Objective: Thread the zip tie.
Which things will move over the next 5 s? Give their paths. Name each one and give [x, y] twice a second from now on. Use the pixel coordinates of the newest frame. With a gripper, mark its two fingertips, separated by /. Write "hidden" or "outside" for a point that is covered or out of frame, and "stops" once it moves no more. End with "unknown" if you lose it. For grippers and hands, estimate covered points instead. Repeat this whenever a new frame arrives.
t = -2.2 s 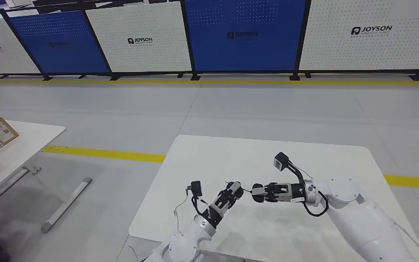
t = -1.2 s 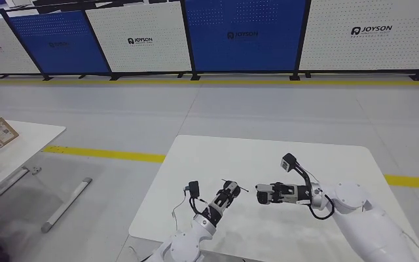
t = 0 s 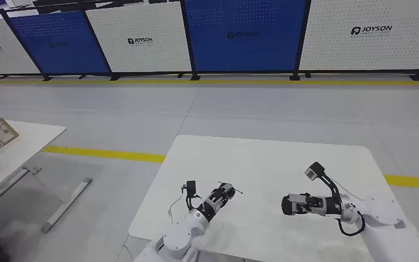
black zip tie: [230, 187] [227, 176] [213, 171] [218, 171] [222, 172] [218, 170] [212, 168] [211, 172] [217, 183] [221, 177] [230, 181]
robot's left gripper: [232, 182]/[232, 182] [227, 170]/[227, 169] [213, 164]/[213, 164] [217, 165]/[217, 165] [223, 166]/[223, 166] [216, 163]/[216, 163] [205, 157]/[205, 157] [212, 170]/[212, 170] [219, 178]/[219, 178] [219, 169]/[219, 168] [230, 176]/[230, 175]

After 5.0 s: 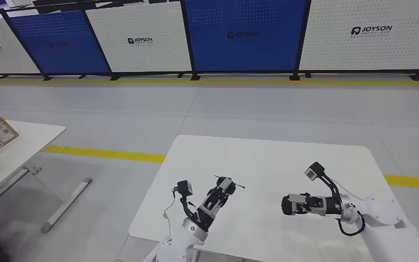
black zip tie: [230, 181] [234, 190] [225, 178] [222, 172] [230, 186] [230, 187] [231, 189] [234, 190] stops
robot's left gripper: [230, 176]/[230, 175] [236, 187]/[236, 186] [231, 178]/[231, 178] [222, 167]/[222, 167] [232, 181]/[232, 181] [231, 183]/[232, 182] [236, 186]/[236, 186] stops
robot's right gripper: [289, 196]/[281, 206] [289, 196]/[281, 206] [289, 196]/[281, 206] [289, 196]/[281, 206] [289, 196]/[281, 206] [289, 196]/[281, 206] [289, 196]/[281, 206] [289, 196]/[281, 206] [303, 191]/[305, 201] [309, 181]/[317, 194] [325, 174]/[351, 195]

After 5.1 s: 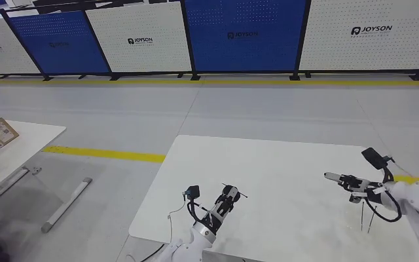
robot's right gripper: [325, 174]/[351, 194] [338, 177]/[370, 197] [342, 196]/[383, 213] [344, 202]/[388, 211] [347, 206]/[388, 203] [347, 207]/[388, 204] [347, 213]/[384, 211] [350, 208]/[390, 217] [354, 206]/[397, 218] [348, 211]/[394, 218] [347, 213]/[392, 220]

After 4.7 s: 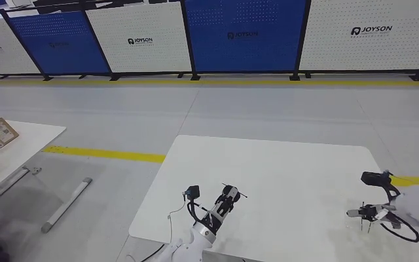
black zip tie: [362, 216] [362, 216] [362, 216] [362, 216] [362, 216] [362, 216] [362, 216] [363, 215] [364, 215] [367, 213] [368, 208]
robot's right gripper: [347, 213]/[393, 220] [349, 209]/[393, 217] [357, 212]/[388, 218] [356, 211]/[381, 217] [356, 213]/[374, 217] [355, 214]/[369, 217] [354, 213]/[367, 217] [354, 213]/[366, 217] [361, 214]/[361, 214] [363, 210]/[363, 210] [367, 210]/[367, 210]

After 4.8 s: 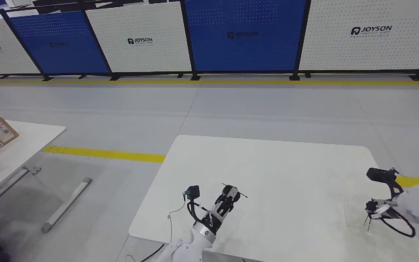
black zip tie: [369, 212] [366, 202] [363, 191] [357, 195] [323, 198] [314, 198] [304, 199] [301, 197] [305, 194] [309, 190] [307, 186]
robot's right gripper: [366, 210]/[367, 210] [365, 208]/[365, 208] [362, 187]/[362, 187] [356, 190]/[356, 190] [316, 192]/[316, 192] [313, 194]/[313, 194] [297, 194]/[297, 194] [297, 194]/[297, 194] [307, 185]/[307, 185] [305, 188]/[305, 188] [307, 174]/[307, 174]

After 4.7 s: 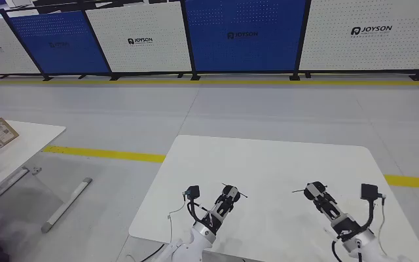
black zip tie: [234, 190] [238, 192] [242, 194] [251, 195] [254, 192] stops
black zip tie: [310, 189] [306, 184] [302, 180] [301, 179] [301, 179] [302, 181] [310, 189] [316, 191] [312, 196] [308, 198] [299, 214]
robot's left gripper: [237, 185]/[237, 185] [237, 185]/[237, 185] [239, 186]/[239, 186] [256, 191]/[256, 191] [254, 183]/[255, 183] [257, 186]/[258, 186] stops
robot's right gripper: [307, 183]/[307, 183] [299, 173]/[299, 173] [299, 172]/[299, 173] [299, 172]/[299, 173] [299, 172]/[299, 173] [299, 172]/[299, 173] [313, 183]/[313, 183] [306, 187]/[306, 187] [313, 191]/[314, 191] [308, 193]/[308, 193] [301, 208]/[301, 208]

